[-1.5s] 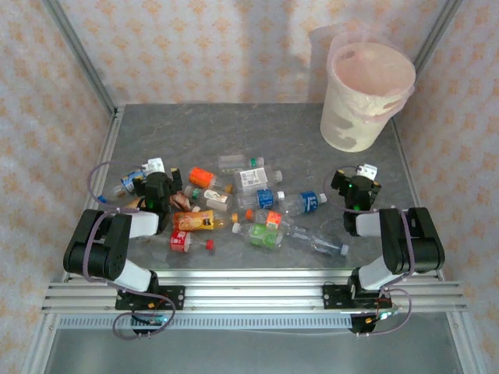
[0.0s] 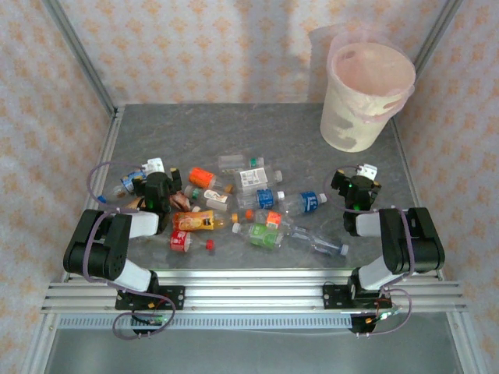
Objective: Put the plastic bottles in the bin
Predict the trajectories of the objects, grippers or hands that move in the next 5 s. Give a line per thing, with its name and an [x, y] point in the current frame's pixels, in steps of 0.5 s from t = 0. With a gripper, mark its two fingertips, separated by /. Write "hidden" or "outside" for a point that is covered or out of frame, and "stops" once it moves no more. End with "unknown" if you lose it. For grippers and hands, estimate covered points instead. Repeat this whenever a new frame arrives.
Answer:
white bin with pink liner: [365, 92] [365, 92] [365, 92] [365, 92] [365, 92] [365, 92] [365, 92] [365, 92] [366, 93] [372, 96] [356, 101]
robot's left gripper: [142, 176]/[170, 170] [142, 176]/[169, 170] [129, 162]/[159, 153] [132, 152]/[161, 143] [136, 146]/[166, 137] [138, 147]/[168, 138] [142, 148]/[171, 140] stops
robot's right gripper: [343, 172]/[369, 181] [344, 172]/[369, 181] [362, 139]/[387, 156] [381, 108]/[399, 135] [339, 85]/[365, 108] [316, 74]/[348, 77] [327, 77]/[359, 74] [322, 85]/[348, 79] [328, 84]/[341, 79] [333, 80]/[340, 78] [325, 80]/[326, 80]

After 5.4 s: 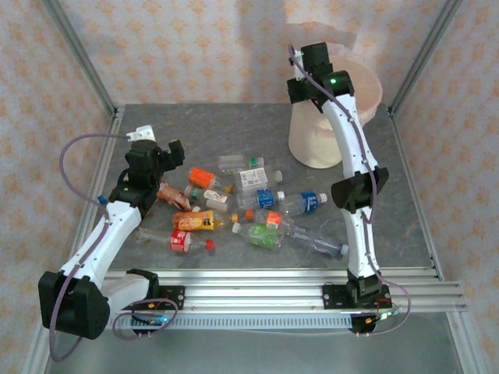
white bin with pink liner: [332, 107] [325, 112] [321, 118] stops
clear unlabeled bottle: [318, 242] [318, 242] [318, 242] [318, 242] [318, 242] [318, 242] [318, 242] [319, 241] [323, 239] [326, 238] [329, 231]
robot's left gripper: [143, 150]/[173, 143] [140, 149]/[171, 141] [139, 149]/[169, 141] [138, 148]/[169, 140] [134, 147]/[165, 137] stops
robot's right gripper: [296, 88]/[298, 88] [286, 98]/[287, 98] [282, 105]/[283, 104] [273, 105]/[300, 96] [286, 113]/[321, 106] [318, 199]/[351, 199] [309, 226]/[339, 223] [304, 241]/[334, 234] [303, 241]/[332, 235] [313, 227]/[339, 229] [323, 226]/[338, 229]

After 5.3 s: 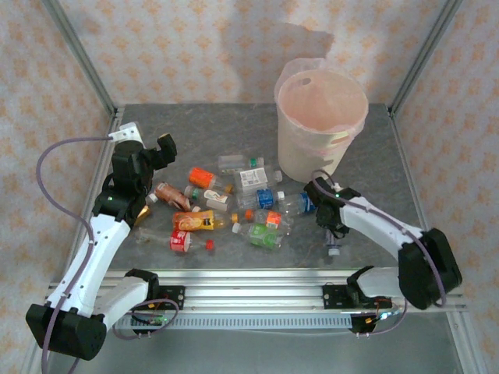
clear unlabeled bottle: [331, 225] [348, 182] [342, 104] hidden hidden hidden hidden [304, 100] [304, 108] [308, 120] [310, 125]
robot's left gripper: [133, 147]/[164, 137] [133, 147]/[164, 137] [133, 147]/[164, 137] [131, 145]/[162, 135] [130, 144]/[161, 133] [127, 146]/[158, 135] [120, 147]/[152, 134] [116, 151]/[147, 136] [111, 156]/[141, 138] [106, 164]/[133, 143] [113, 167]/[140, 147]
robot's right gripper: [330, 220]/[340, 223] [346, 173]/[358, 178] [337, 95]/[351, 98] [317, 53]/[331, 54] [305, 76]/[317, 76] [296, 91]/[313, 90] [295, 93]/[312, 91] [300, 93]/[316, 94] [295, 110]/[313, 110] [293, 109]/[320, 108] [309, 104]/[342, 107]

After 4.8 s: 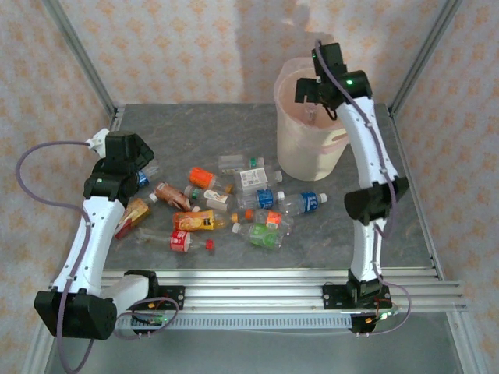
green-label bottle: [259, 235] [259, 235] [259, 235] [259, 235] [259, 235] [259, 237] [257, 240] [256, 245] [256, 245] hidden hidden
robot's left gripper: [110, 167]/[136, 147] [118, 167]/[144, 148] [123, 165]/[147, 145] [120, 164]/[144, 143] [120, 165]/[144, 144] [121, 165]/[144, 144] [121, 166]/[144, 144] [121, 166]/[144, 145] [120, 166]/[143, 145] [118, 166]/[142, 145] [122, 168]/[146, 148]
robot's right gripper: [304, 94]/[335, 96] [297, 149]/[331, 147] [258, 212]/[285, 199] [258, 241]/[281, 225] [257, 247]/[277, 230] [256, 248]/[275, 229] [254, 250]/[270, 234] [252, 253]/[263, 241] [251, 245]/[261, 235] [252, 171]/[266, 164] [296, 92]/[313, 91]

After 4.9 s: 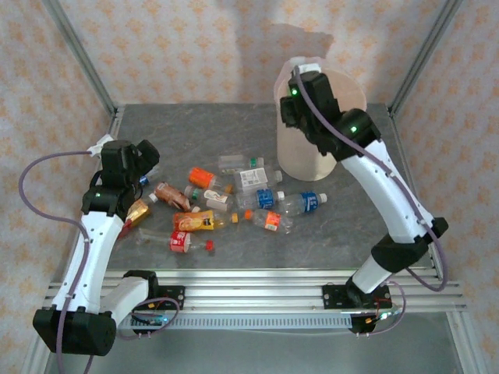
robot's left gripper: [121, 168]/[145, 148] [124, 168]/[148, 148] [124, 168]/[148, 148] [124, 168]/[148, 148] [121, 172]/[146, 152] [123, 182]/[147, 162] [124, 186]/[147, 166] [124, 185]/[146, 164] [126, 185]/[147, 163] stops
robot's right gripper: [289, 103]/[307, 101] [309, 81]/[324, 81] [311, 107]/[325, 107] [306, 114]/[327, 114] [304, 104]/[334, 104] [277, 99]/[312, 95] [256, 159]/[289, 148] [256, 210]/[284, 195] [262, 232]/[285, 214] [262, 229]/[283, 212] [259, 228]/[279, 213]

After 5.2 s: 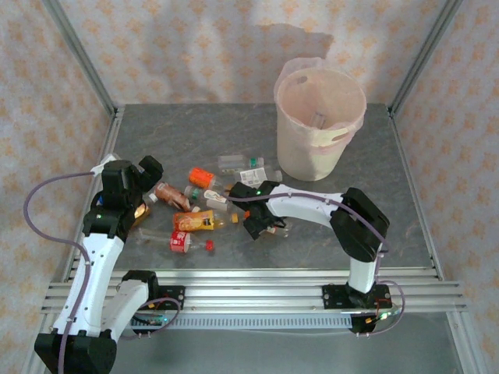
clear bottle with orange cap and label: [269, 222] [271, 228] [269, 224] [267, 220] [272, 175] [302, 105] [309, 91] [310, 91] [311, 92] hidden hidden
robot's right gripper: [259, 230]/[278, 215] [264, 240]/[283, 227] [264, 240]/[279, 230] [264, 233]/[276, 226] [265, 187]/[279, 182] [298, 107]/[315, 107] [308, 79]/[323, 79] [315, 97]/[328, 98] [311, 109]/[323, 110] [306, 111]/[326, 111] [305, 101]/[334, 103]

